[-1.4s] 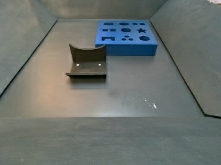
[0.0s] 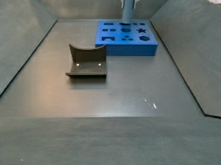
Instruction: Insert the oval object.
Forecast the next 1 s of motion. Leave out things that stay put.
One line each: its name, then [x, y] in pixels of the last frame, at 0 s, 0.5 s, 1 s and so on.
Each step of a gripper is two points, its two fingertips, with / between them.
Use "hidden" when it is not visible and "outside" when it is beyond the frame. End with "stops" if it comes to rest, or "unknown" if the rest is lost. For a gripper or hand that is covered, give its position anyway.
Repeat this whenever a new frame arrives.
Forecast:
light blue oval peg: [128, 10] [126, 13] [124, 19]
robot gripper: [122, 8]/[134, 9] [120, 11]/[132, 12] [118, 18]/[130, 18]

